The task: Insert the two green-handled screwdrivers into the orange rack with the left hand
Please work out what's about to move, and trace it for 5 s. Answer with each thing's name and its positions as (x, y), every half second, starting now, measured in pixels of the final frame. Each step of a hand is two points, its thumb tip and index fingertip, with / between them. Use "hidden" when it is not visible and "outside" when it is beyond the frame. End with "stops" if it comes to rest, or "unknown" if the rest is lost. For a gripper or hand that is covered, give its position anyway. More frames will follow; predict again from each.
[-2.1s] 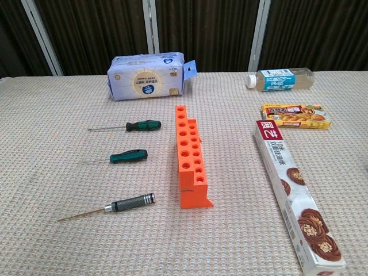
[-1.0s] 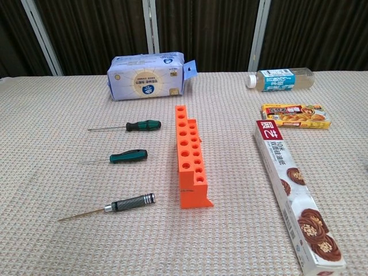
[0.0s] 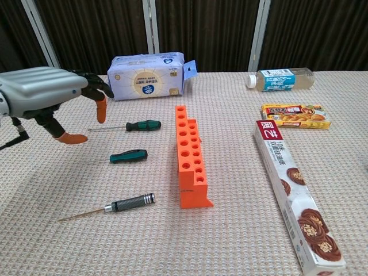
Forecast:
green screwdriver with thin shaft: (121, 158) (121, 158) (121, 158) (121, 158) (122, 157) (133, 139) (151, 104) (171, 66) (178, 60) (181, 70) (182, 83)
left robot hand: (86, 139)/(101, 122) (124, 146)/(133, 134) (133, 153)/(143, 139) (133, 158)/(142, 145) (138, 161)/(144, 149) (145, 136)/(150, 125) (156, 91)/(158, 81) (169, 45)/(170, 36) (176, 39)/(177, 30) (180, 52)/(181, 41) (183, 65)/(183, 54)

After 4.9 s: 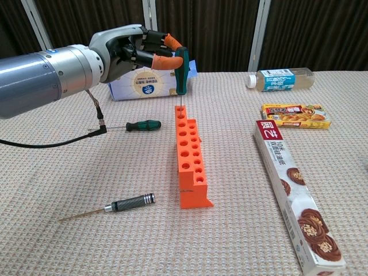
green screwdriver with thin shaft: (182, 80) (182, 100) (182, 105) stops
left robot hand: (182, 62)/(183, 51) (184, 84)/(186, 73) (185, 89)/(187, 78) (182, 87)/(183, 63) (165, 75)/(167, 43) (114, 116)/(126, 109) (116, 113)/(124, 105) (138, 126)/(145, 110) (145, 131)/(151, 118) (151, 129)/(155, 120) (151, 129)/(154, 120)

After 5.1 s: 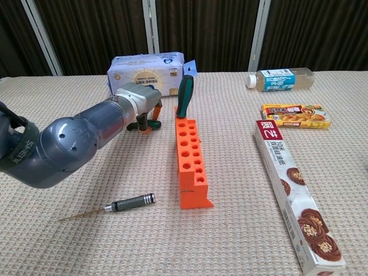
green screwdriver with contoured handle: (132, 126) (139, 114) (111, 85) (118, 61) (156, 67) (174, 78) (185, 89) (185, 94) (182, 104) (179, 118) (178, 132)
left robot hand: (151, 129)/(154, 120) (154, 109)/(156, 99) (110, 65)/(114, 54) (107, 33)/(121, 24) (146, 35)/(161, 26) (165, 48)/(180, 37) (178, 59)/(192, 47) (179, 65)/(194, 53) (174, 76)/(190, 62) (169, 94)/(186, 77) (169, 111)/(185, 94)

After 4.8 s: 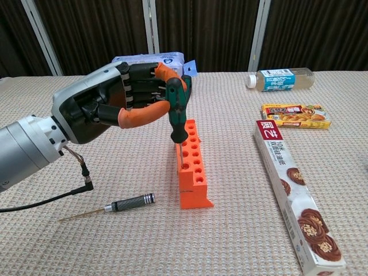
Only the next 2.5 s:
green screwdriver with contoured handle: (178, 127) (178, 139) (180, 150) (186, 156) stops
left robot hand: (170, 105)/(186, 88) (169, 119)/(184, 104) (171, 131)/(188, 121) (170, 133)/(190, 92) (111, 99)/(134, 57) outside

